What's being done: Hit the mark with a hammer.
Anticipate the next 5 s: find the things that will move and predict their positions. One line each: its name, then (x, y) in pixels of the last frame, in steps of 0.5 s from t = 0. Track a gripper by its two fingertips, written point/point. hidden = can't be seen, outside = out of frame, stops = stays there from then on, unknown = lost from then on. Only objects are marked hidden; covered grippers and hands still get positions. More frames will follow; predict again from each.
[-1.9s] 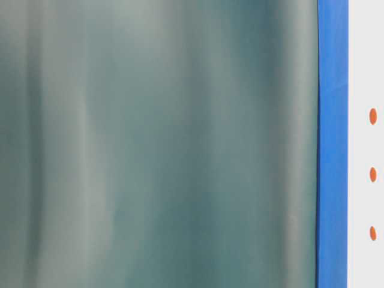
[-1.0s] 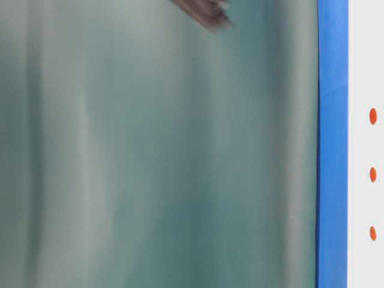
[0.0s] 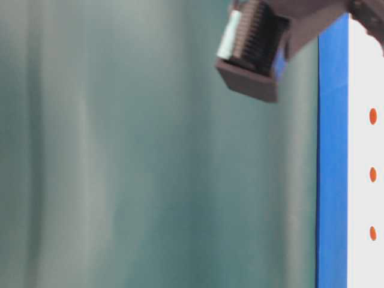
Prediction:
wooden mallet: hidden hidden hidden (336, 219) (298, 211) (260, 208) (225, 207) (192, 211) (183, 214) (178, 216) (178, 216)
robot's right gripper: outside outside outside (365, 159)/(362, 160) (294, 170)/(295, 169) (261, 172)/(261, 169) (217, 185)/(214, 184) (186, 198)/(176, 199) (177, 201)/(167, 202) stops

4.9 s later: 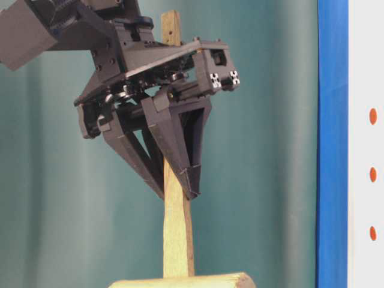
wooden mallet: (178, 216) (181, 215) (189, 215) (213, 218) (236, 221) (243, 222) (244, 222) (244, 221) (247, 217) (257, 208) (265, 196)
robot's right gripper: (176, 201)/(167, 202) (178, 200)/(168, 201) (182, 199)/(172, 201) (214, 191)/(174, 195) (222, 179)/(183, 183) (227, 178)/(196, 178) (272, 184)/(240, 179) (256, 182)/(252, 182) (255, 183)/(251, 182) (255, 181)/(253, 180) (264, 150)/(263, 149)

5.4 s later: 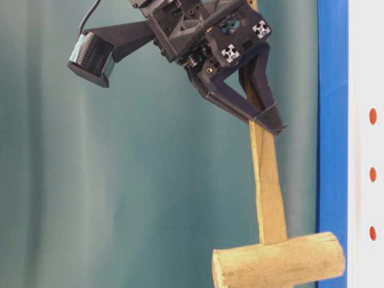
wooden mallet: (269, 187) (266, 184) (289, 178) (317, 171) (249, 158) (241, 129) (295, 115) (315, 97) (320, 76) (319, 63) (204, 64)
robot's right gripper: (266, 140)/(264, 139) (266, 139)/(264, 138) (261, 138)/(260, 137) (331, 120)/(330, 119) (262, 113)/(261, 112) (230, 71)/(230, 71) (340, 51)/(339, 50) (244, 25)/(244, 25) (247, 0)/(247, 1) outside outside

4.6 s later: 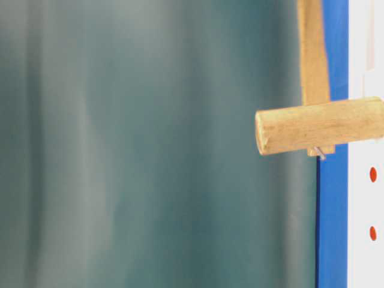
wooden mallet: (314, 66) (179, 63) (197, 81) (205, 119) (213, 158) (220, 189) (221, 189) (222, 190) (223, 191) (225, 192) (234, 195)
robot's left gripper: outside outside outside outside outside outside outside (182, 252)/(186, 259) (181, 251)/(184, 256) (184, 252)/(186, 257) (187, 253)/(189, 259)
robot's right gripper: outside outside (213, 9)/(213, 10) (224, 87)/(224, 86) (223, 147)/(223, 146) (223, 147)/(223, 146) (224, 147)/(224, 146) (223, 148)/(223, 147) (224, 148)/(223, 147) (227, 147)/(227, 146) (230, 151)/(228, 142)

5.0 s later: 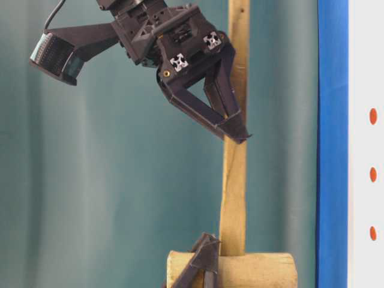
wooden mallet: (233, 195) (244, 202) (249, 207) (242, 209) (242, 209) (244, 207) (254, 197) (264, 187) (273, 177) (311, 185) (349, 193)
robot's left gripper: (186, 253)/(189, 259) (202, 260)/(195, 263) (231, 281)/(199, 271) outside/(187, 279) outside/(186, 281) outside/(187, 281) outside/(169, 276) outside outside outside outside
robot's right gripper: (230, 151)/(228, 142) (228, 154)/(224, 143) (225, 156)/(215, 148) (243, 169)/(225, 162) (259, 175)/(252, 173) (263, 173)/(259, 172) (263, 173)/(259, 172) (271, 130)/(267, 131) (267, 104)/(264, 105) (268, 104)/(266, 104) (333, 101)/(330, 103)

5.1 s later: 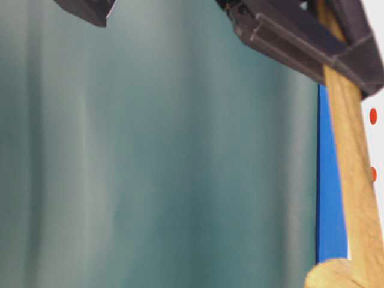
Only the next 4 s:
wooden mallet: (358, 195) (383, 222) hidden hidden hidden hidden hidden hidden hidden
robot's right gripper: (354, 101)/(350, 103) outside outside outside outside outside (345, 124)/(321, 130) (233, 94)/(233, 91) outside/(187, 6)

